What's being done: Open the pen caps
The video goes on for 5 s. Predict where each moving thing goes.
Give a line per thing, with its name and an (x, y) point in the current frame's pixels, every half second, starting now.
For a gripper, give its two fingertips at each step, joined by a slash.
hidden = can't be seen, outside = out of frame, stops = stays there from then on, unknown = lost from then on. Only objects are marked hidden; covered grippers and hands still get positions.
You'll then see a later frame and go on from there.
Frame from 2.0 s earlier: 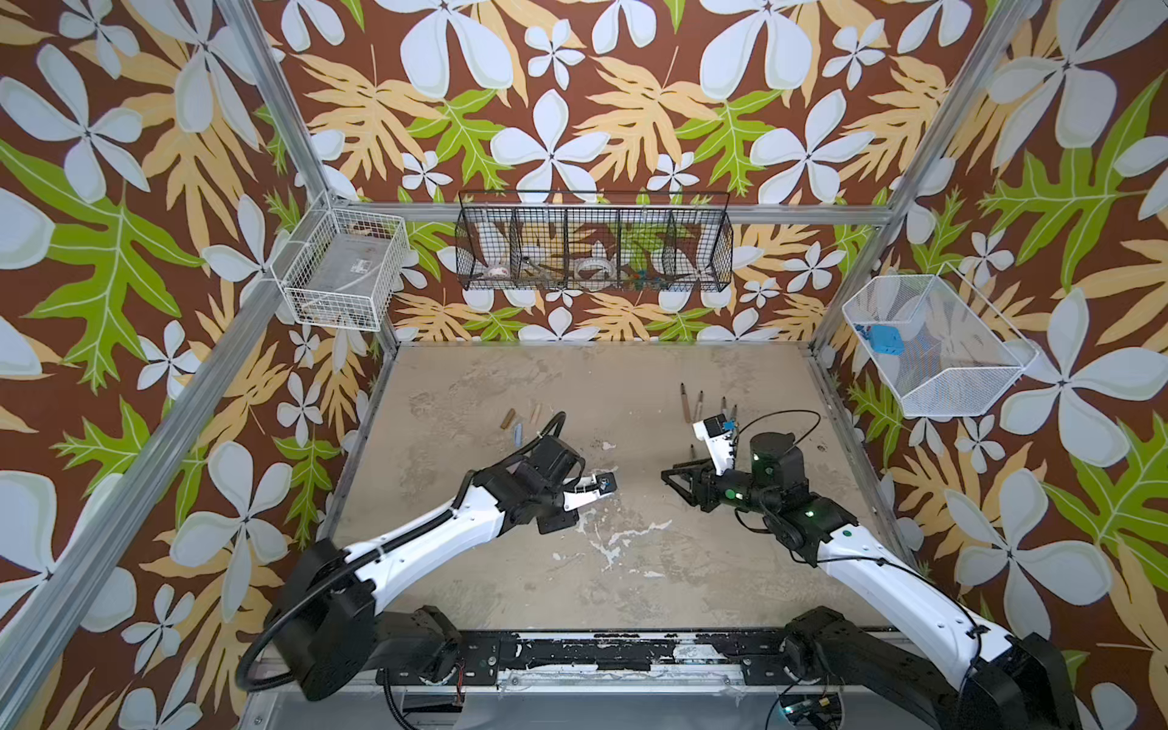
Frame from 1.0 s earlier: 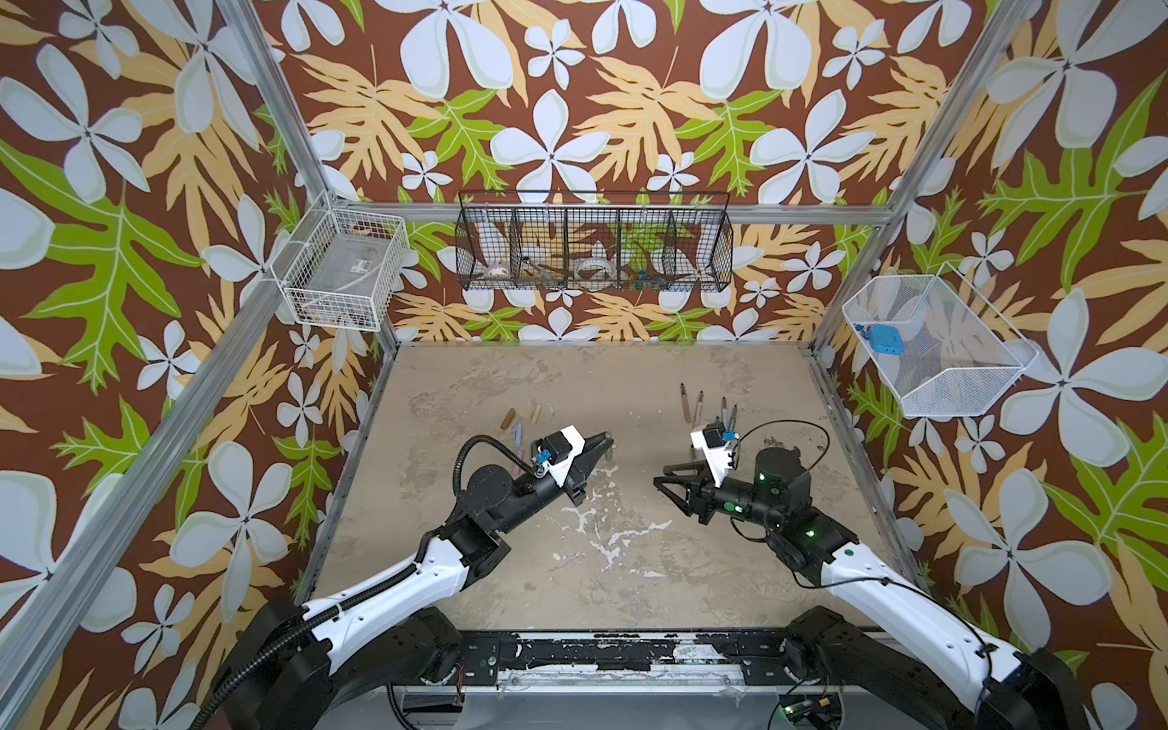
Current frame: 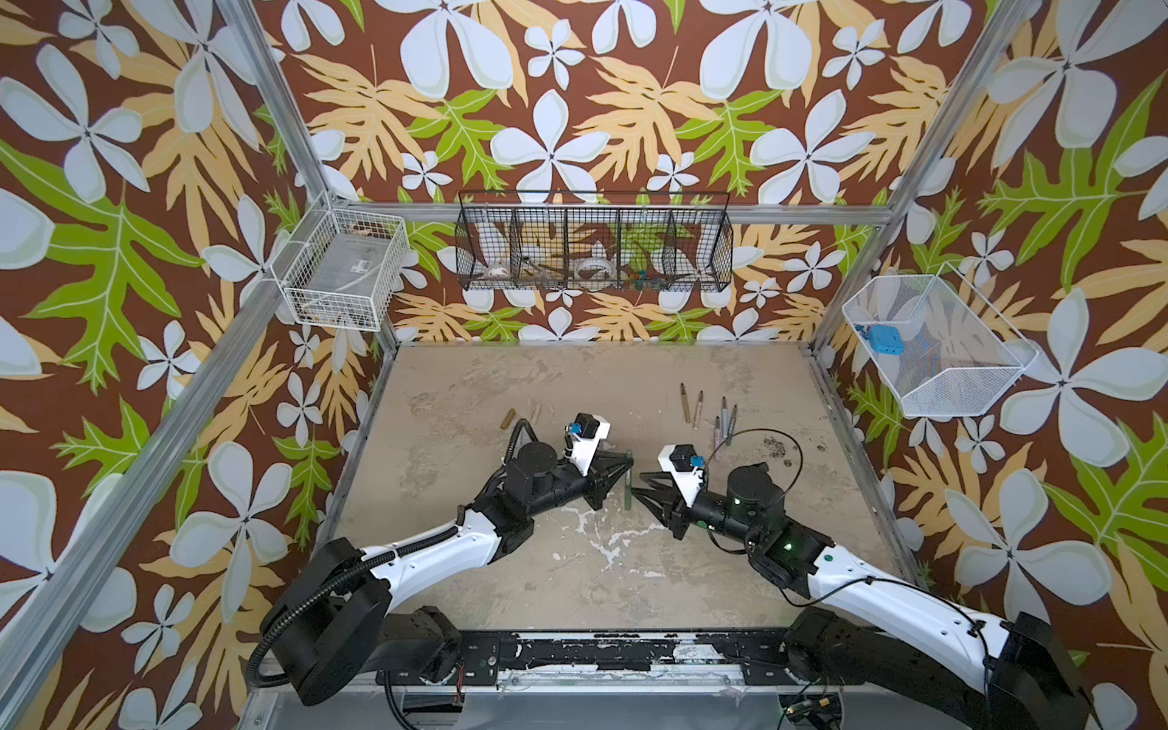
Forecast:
dark green pen body: (628, 485) (635, 495) (639, 482) (648, 496) (657, 511) (626, 522) (619, 526) (618, 521) (617, 517) (611, 510) (596, 498)
dark green pen cap: (628, 462) (635, 471) (637, 462) (644, 478) (651, 495) (637, 496) (630, 498) (628, 495) (627, 493) (620, 485) (604, 471)
robot's left gripper: (630, 459)/(632, 462) (637, 471)/(639, 473) (627, 457)/(645, 481) (597, 439)/(619, 447) (608, 449)/(627, 460) (608, 446)/(625, 461) (631, 458)/(643, 475) (634, 462)/(643, 472) (642, 465)/(648, 472) (650, 479)/(651, 481) (642, 472)/(645, 475)
robot's right gripper: (632, 490)/(640, 477) (630, 489)/(635, 483) (632, 475)/(634, 473) (661, 467)/(663, 465) (649, 503)/(651, 500) (623, 518)/(623, 517) (618, 515)/(617, 514) (618, 508)/(618, 508) (621, 505)/(620, 504) stops

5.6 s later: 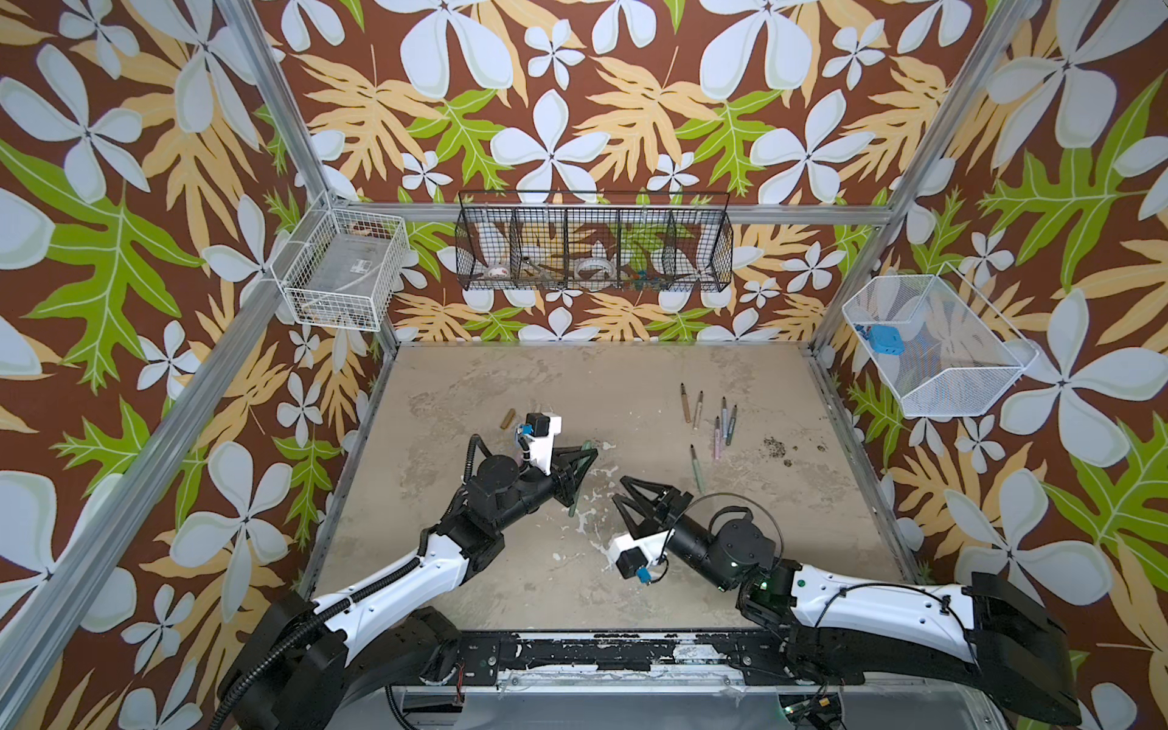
dark green pen body: (579, 484) (579, 487) (580, 485) (584, 491) (588, 494) (591, 493) (597, 495) (599, 504) stops
dark green pen cap: (586, 454) (586, 456) (588, 456) (588, 458) (593, 460) (595, 460) (597, 465) (599, 473) stops
robot's left gripper: (592, 449)/(595, 451) (592, 451)/(596, 453) (591, 451)/(594, 454) (595, 452)/(598, 455) (599, 453)/(602, 456) (603, 459)/(606, 463) (606, 463)/(611, 471) (609, 470)/(611, 474) stops
robot's right gripper: (615, 494)/(623, 478) (613, 485)/(625, 462) (591, 512)/(594, 497) (588, 507)/(589, 496) (584, 503)/(584, 494) (584, 498)/(584, 497) (590, 499)/(590, 497) (597, 510)/(599, 497) (597, 511)/(598, 497) (594, 511)/(593, 502) (586, 513)/(586, 512)

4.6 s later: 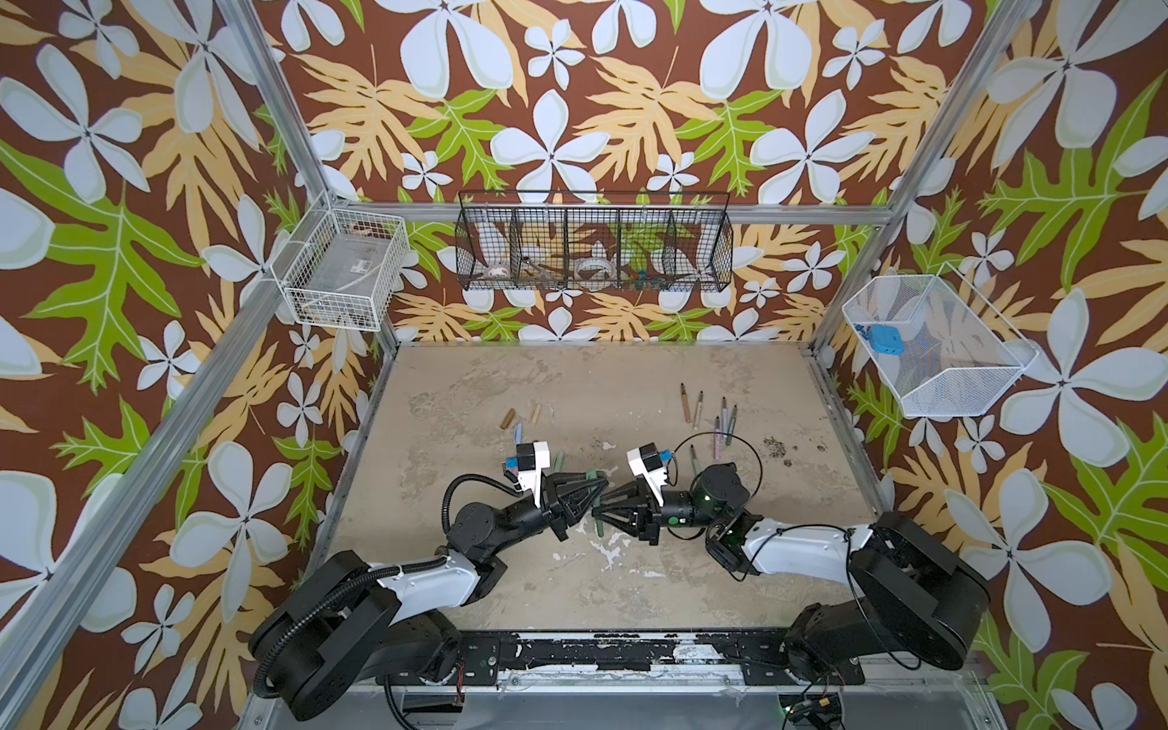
dark green pen cap: (593, 478) (593, 478) (586, 475) (580, 473) (577, 473) (575, 474) (571, 473) (568, 474) (567, 475) (566, 473) (559, 466)
robot's left gripper: (604, 477)/(606, 481) (605, 477)/(607, 481) (595, 466)/(597, 469) (588, 466)/(590, 468) (585, 468)/(588, 470) (585, 469)/(587, 471) (582, 469)/(584, 472) (580, 472)/(582, 474) (578, 474)/(580, 477) (571, 468)/(573, 470) (563, 459)/(565, 461)

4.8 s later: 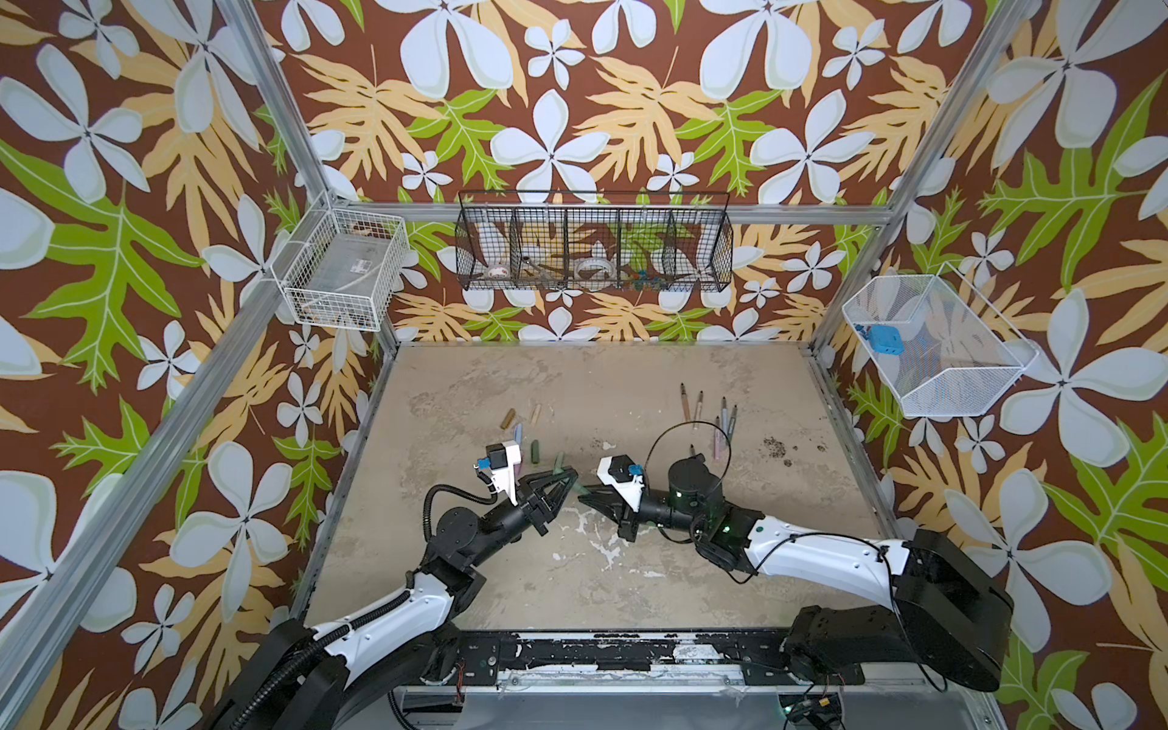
dark green pen body: (588, 495) (606, 498) (638, 470) (690, 465) (717, 474) (713, 474) stops
dark green pen cap: (566, 473) (549, 456) (534, 443) hidden hidden hidden hidden (511, 467) stops
robot's left gripper: (571, 468)/(573, 470) (558, 453)/(560, 455) (542, 434)/(545, 434) (507, 441)/(511, 440) (494, 454)/(498, 452) (501, 461)/(505, 460) (505, 463)/(509, 461) (502, 465)/(514, 460) (477, 453)/(513, 440) (422, 472)/(469, 456) (420, 464)/(466, 451)
robot's right gripper: (584, 495)/(585, 493) (601, 507)/(602, 504) (619, 480)/(621, 478) (698, 454)/(700, 454) (723, 461)/(725, 462) (714, 469)/(716, 469) (710, 472)/(716, 473) (710, 467)/(720, 468) (743, 452)/(764, 456) (768, 454)/(819, 469) (765, 451)/(813, 462)

